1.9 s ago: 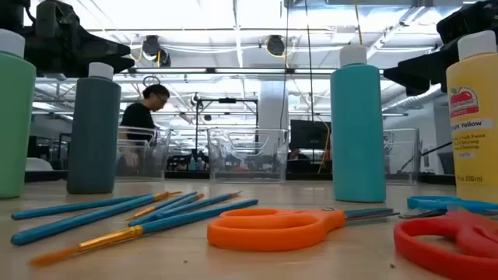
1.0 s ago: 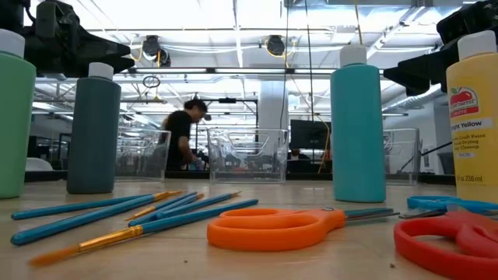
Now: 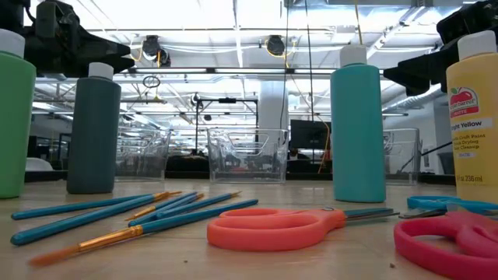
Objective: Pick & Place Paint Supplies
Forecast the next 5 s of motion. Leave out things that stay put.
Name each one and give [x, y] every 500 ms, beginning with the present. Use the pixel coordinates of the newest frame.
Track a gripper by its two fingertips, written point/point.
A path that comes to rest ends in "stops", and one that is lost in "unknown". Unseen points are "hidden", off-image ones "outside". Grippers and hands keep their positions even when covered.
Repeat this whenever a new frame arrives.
robot's right gripper: [398, 79]/[386, 84] [398, 79]/[387, 84] [398, 79]/[387, 84] [398, 79]/[387, 84] [398, 79]/[387, 84] [403, 9]/[390, 26] [405, 2]/[392, 20] outside/[375, 8] [445, 7]/[397, 37] [490, 30]/[436, 59] [477, 33]/[443, 55]

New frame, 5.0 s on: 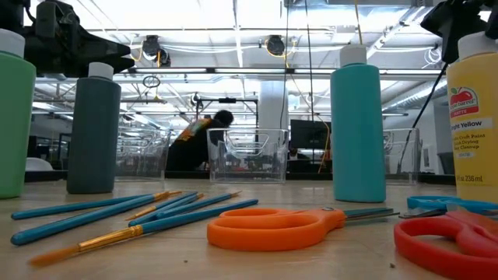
yellow paint bottle: [481, 123] [482, 123] [483, 122] [459, 108] [420, 86] [380, 63] hidden hidden hidden hidden hidden
robot's right gripper: [477, 33]/[443, 55] [474, 36]/[446, 53] [480, 41]/[447, 58] [479, 37]/[459, 50] outside/[433, 0] [385, 9]/[381, 19] [357, 41]/[360, 47] [351, 62]/[355, 64] [364, 90]/[369, 91] [361, 106]/[366, 107] [361, 117]/[366, 118]

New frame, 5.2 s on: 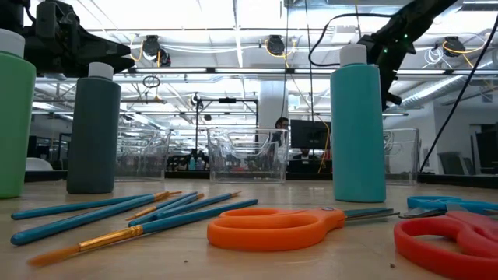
robot's right gripper: [362, 120]/[367, 120] [362, 121]/[370, 122] [362, 92]/[372, 93] [345, 60]/[348, 63] [338, 40]/[334, 46] [342, 16]/[335, 30] [350, 38]/[351, 54] [411, 87]/[398, 97] [417, 119]/[398, 128] [378, 70]/[358, 82] outside

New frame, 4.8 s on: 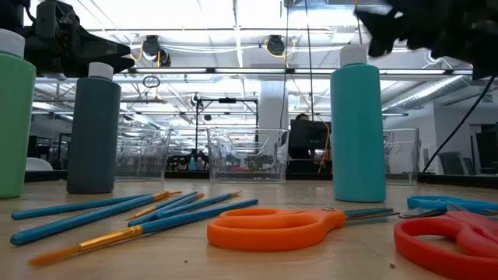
robot's right gripper: outside/[359, 3] outside outside outside/[289, 9] [370, 32]/[352, 50] [408, 53]/[397, 63] [349, 65]/[354, 66] [363, 34]/[362, 44] outside/[374, 15] [353, 32]/[335, 48] [350, 47]/[336, 58]

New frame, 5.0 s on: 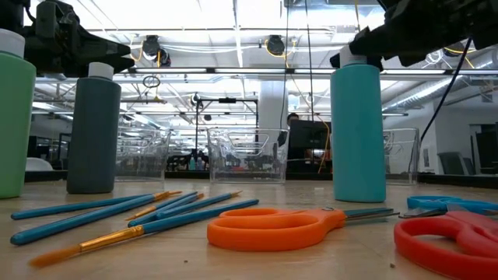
teal paint bottle: [357, 128] [356, 107] [363, 111] [364, 91] [367, 77] [372, 83] [371, 61] [383, 43] [421, 26] [365, 45] [424, 12]
robot's right gripper: [350, 47]/[336, 58] [348, 27]/[341, 36] [351, 32]/[345, 40] [353, 34]/[347, 42] [362, 27]/[355, 36] [364, 18]/[358, 28] outside outside outside [346, 5]/[343, 14] outside

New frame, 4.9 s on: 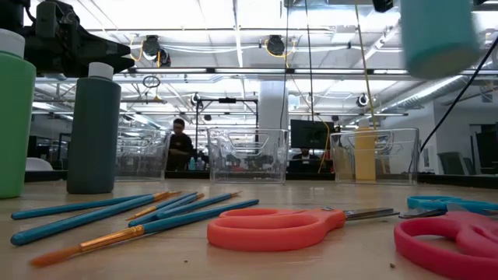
teal paint bottle: [436, 6] [377, 37] [355, 55] [383, 92] [397, 128] [401, 143] [403, 149] stops
robot's right gripper: outside outside [349, 15]/[353, 17] [384, 61]/[390, 60] [389, 94]/[396, 94] [398, 111]/[405, 111] [399, 115]/[406, 115] [399, 115]/[406, 115] [393, 114]/[408, 114] [385, 102]/[398, 104] [366, 73]/[368, 83]

